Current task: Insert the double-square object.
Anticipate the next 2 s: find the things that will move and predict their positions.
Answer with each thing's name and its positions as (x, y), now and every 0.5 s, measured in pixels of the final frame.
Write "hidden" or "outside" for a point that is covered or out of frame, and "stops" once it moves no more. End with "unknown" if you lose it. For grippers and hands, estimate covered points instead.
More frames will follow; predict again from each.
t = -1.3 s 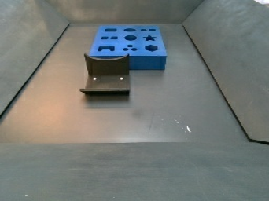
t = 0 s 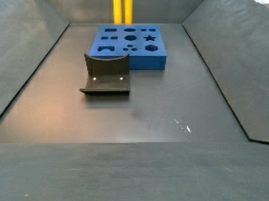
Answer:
yellow double-square peg: (123, 9) (114, 12) (106, 14) (102, 16) (107, 17)

